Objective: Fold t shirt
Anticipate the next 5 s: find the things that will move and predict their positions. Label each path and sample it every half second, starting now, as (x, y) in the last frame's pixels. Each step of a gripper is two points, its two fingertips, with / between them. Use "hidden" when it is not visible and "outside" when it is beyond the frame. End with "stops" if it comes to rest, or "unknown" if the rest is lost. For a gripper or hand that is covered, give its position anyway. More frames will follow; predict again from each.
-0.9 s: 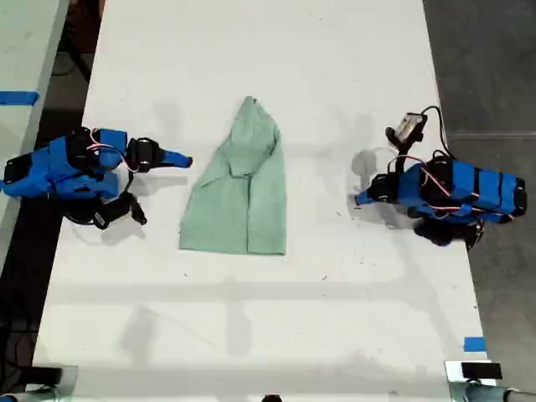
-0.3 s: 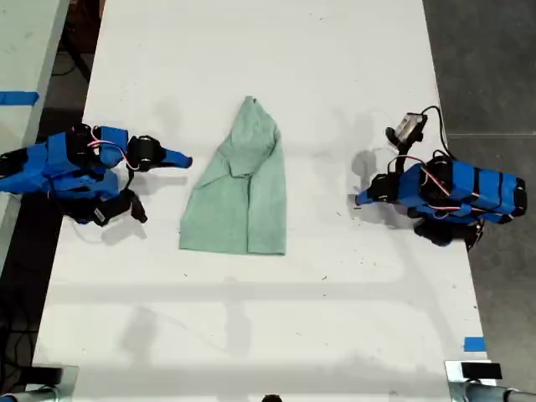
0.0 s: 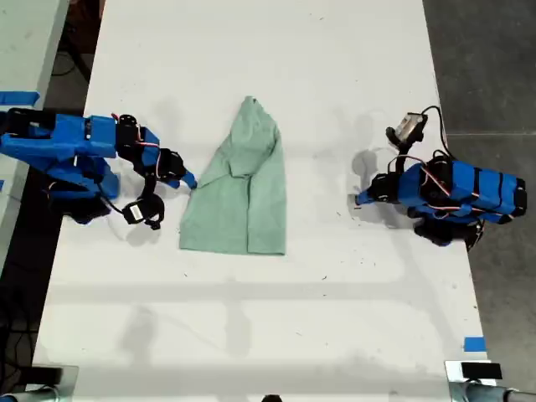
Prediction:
robot's left gripper: (185, 183)/(193, 183) (187, 201)/(197, 202) (191, 202)/(192, 202) (223, 194)/(223, 194) (243, 200)/(254, 203) (224, 165)/(224, 165) (190, 173)/(192, 172) (188, 181)/(189, 180) (182, 192)/(184, 191) stops

